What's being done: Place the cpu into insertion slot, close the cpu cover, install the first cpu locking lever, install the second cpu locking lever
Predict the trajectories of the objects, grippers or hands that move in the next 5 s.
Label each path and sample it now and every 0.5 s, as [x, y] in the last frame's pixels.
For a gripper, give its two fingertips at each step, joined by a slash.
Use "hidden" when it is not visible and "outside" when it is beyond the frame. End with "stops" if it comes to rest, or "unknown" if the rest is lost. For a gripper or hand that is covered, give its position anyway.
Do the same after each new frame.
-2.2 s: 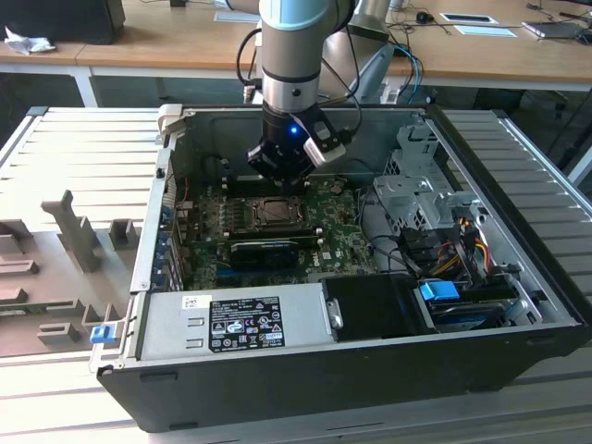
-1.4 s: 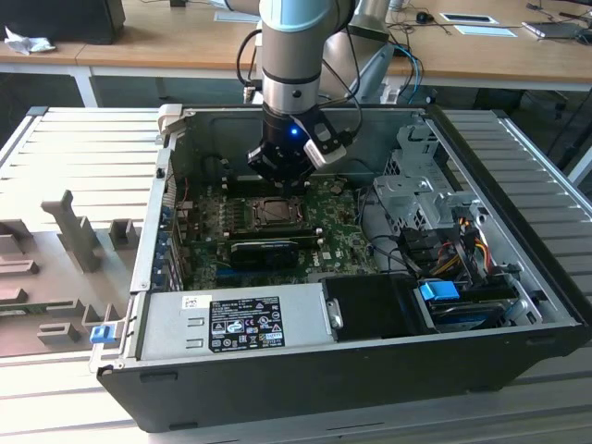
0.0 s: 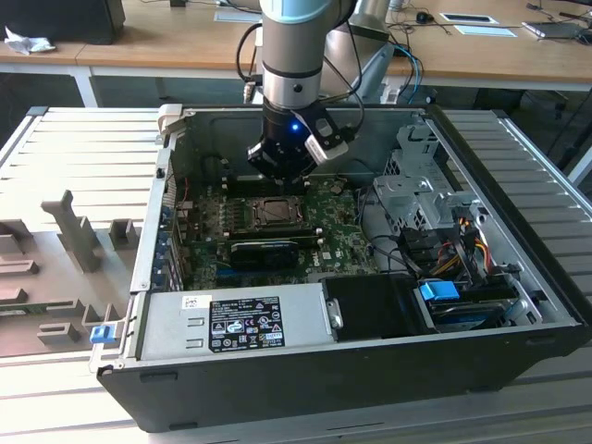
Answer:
gripper: [287, 200]/[287, 200] [288, 202]/[287, 202] [288, 202]/[287, 202] [288, 202]/[287, 202] [288, 205]/[288, 205] [288, 204]/[288, 204] [289, 206]/[288, 206] [289, 210]/[289, 210] [289, 215]/[289, 215] stops

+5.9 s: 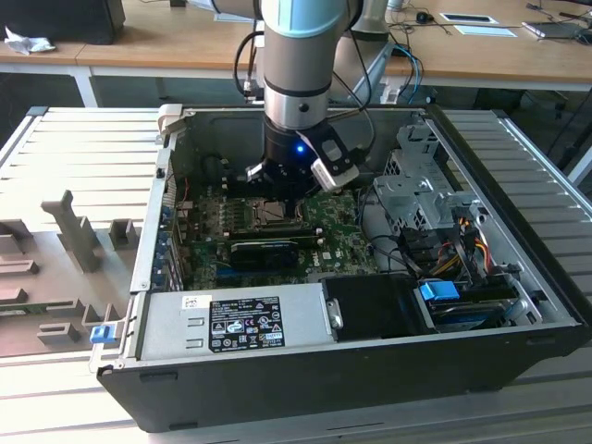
gripper: [291, 224]/[291, 224] [289, 224]/[289, 224] [282, 223]/[282, 223] [274, 226]/[273, 226] [267, 229]/[267, 229] [263, 232]/[262, 232] [261, 237]/[260, 237] [258, 235]/[257, 235] stops

